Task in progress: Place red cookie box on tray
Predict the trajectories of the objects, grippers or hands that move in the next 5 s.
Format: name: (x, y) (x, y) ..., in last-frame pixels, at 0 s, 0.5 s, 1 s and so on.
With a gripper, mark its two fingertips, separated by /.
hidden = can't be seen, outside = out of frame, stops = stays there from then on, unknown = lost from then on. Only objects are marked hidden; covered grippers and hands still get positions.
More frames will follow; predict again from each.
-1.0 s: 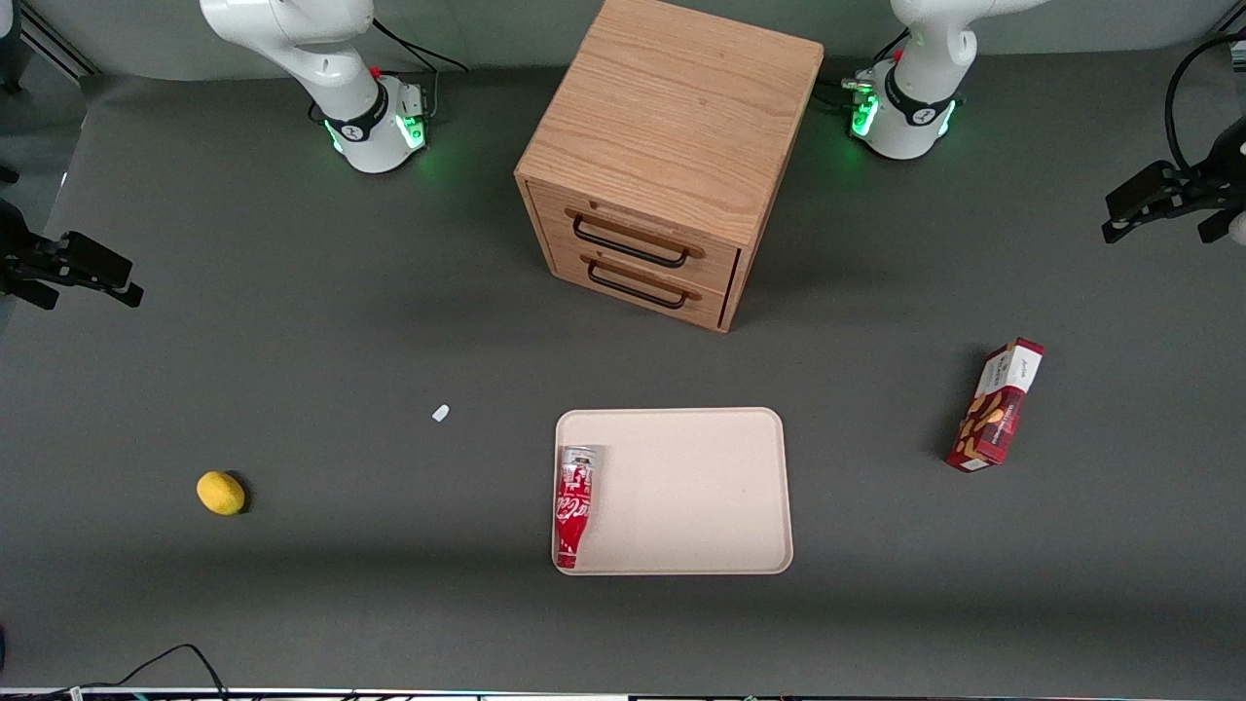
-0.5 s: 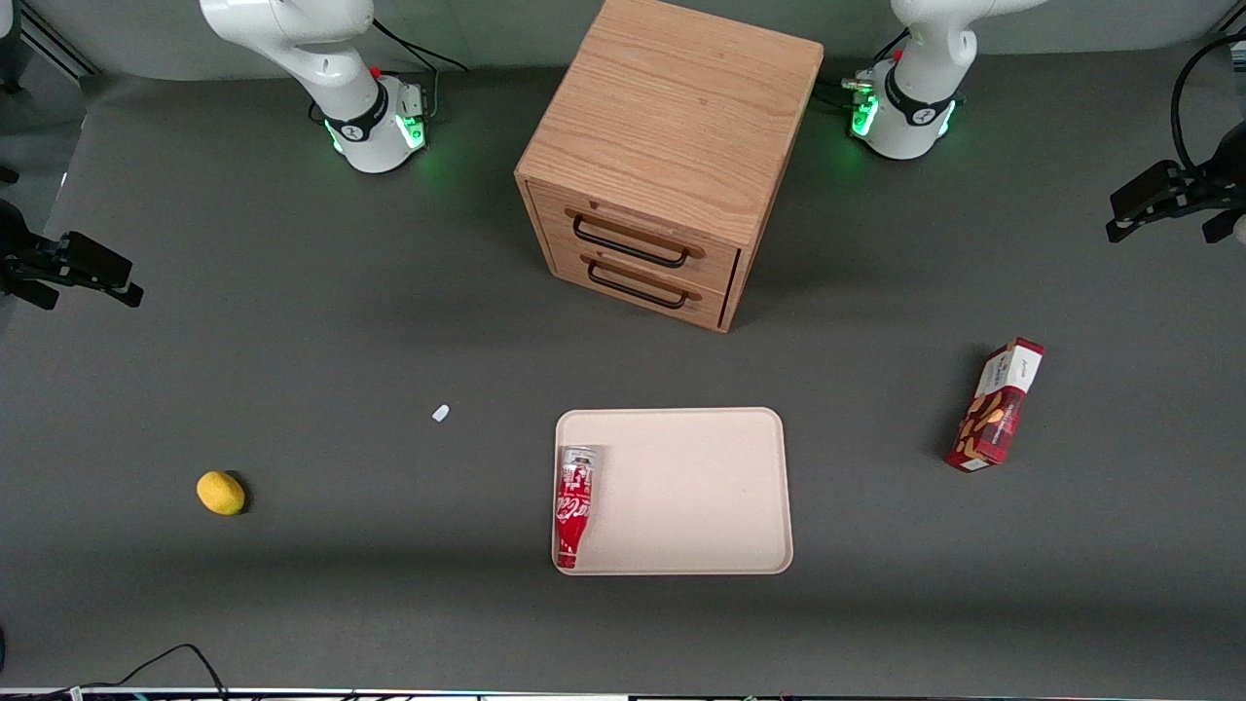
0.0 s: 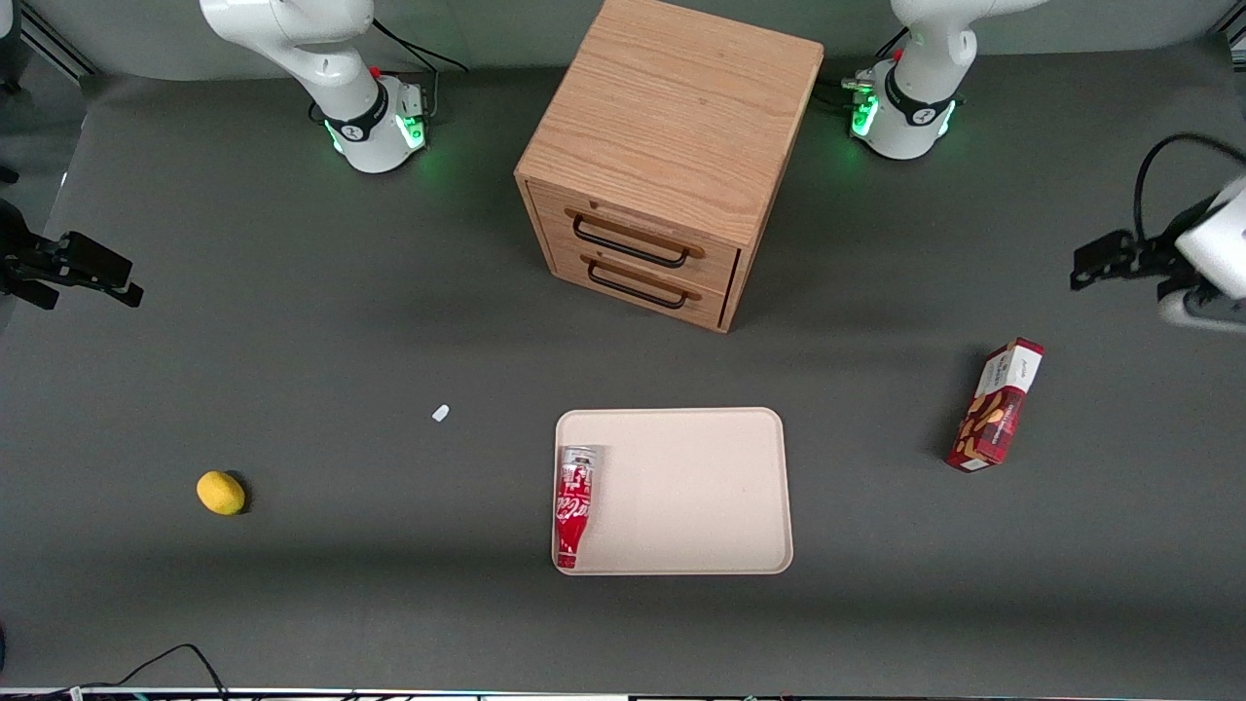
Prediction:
red cookie box: (995, 405) (995, 405) (995, 405) (995, 405) (997, 405) (1026, 407) (1061, 402) (1028, 376) (915, 397) (832, 451) (780, 481)
gripper: (1075, 286)/(1156, 296) (1023, 378)/(1092, 391) (983, 393)/(1042, 412) (975, 398)/(1029, 415) (987, 407)/(1002, 412) (995, 411)/(1003, 414) (1059, 406)/(1069, 408) (1030, 376)/(1040, 377) (897, 403)/(906, 402) (816, 462)/(825, 461) (770, 493)/(778, 493)

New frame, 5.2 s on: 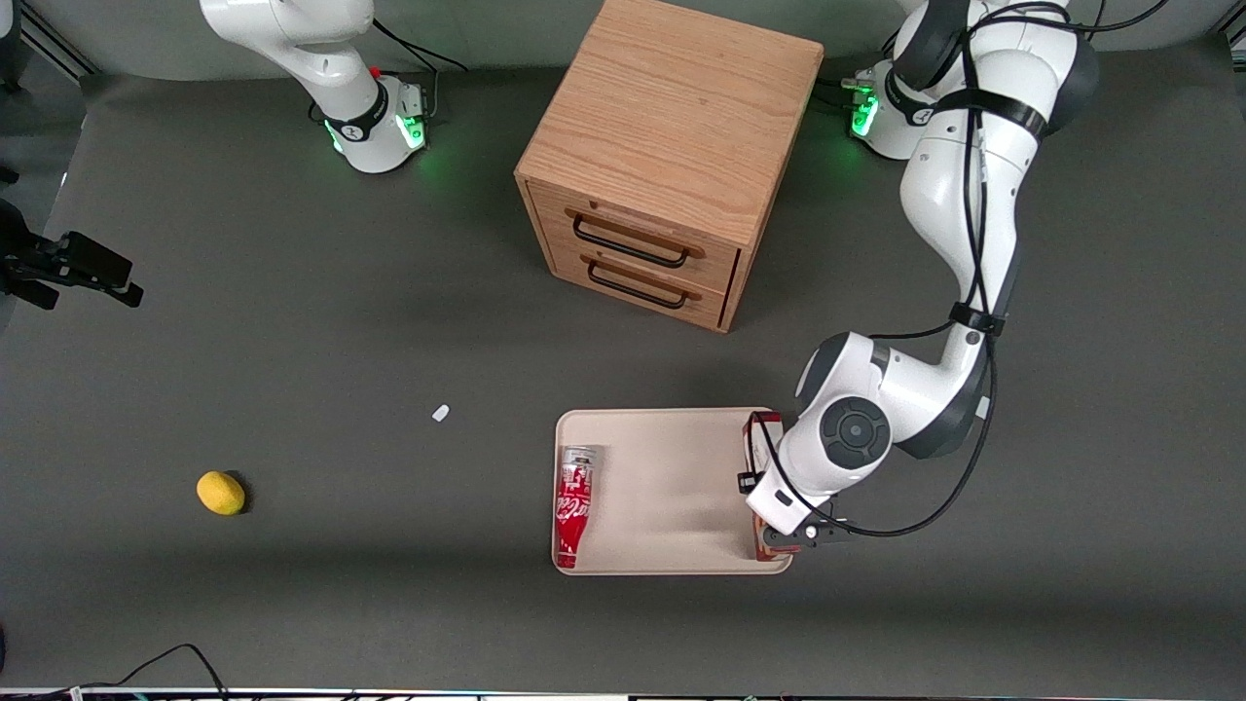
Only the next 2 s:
gripper: (767, 491)/(774, 491) (766, 490)/(781, 490) (768, 504)/(826, 499) (830, 484)/(891, 471) (978, 387)/(1053, 383)

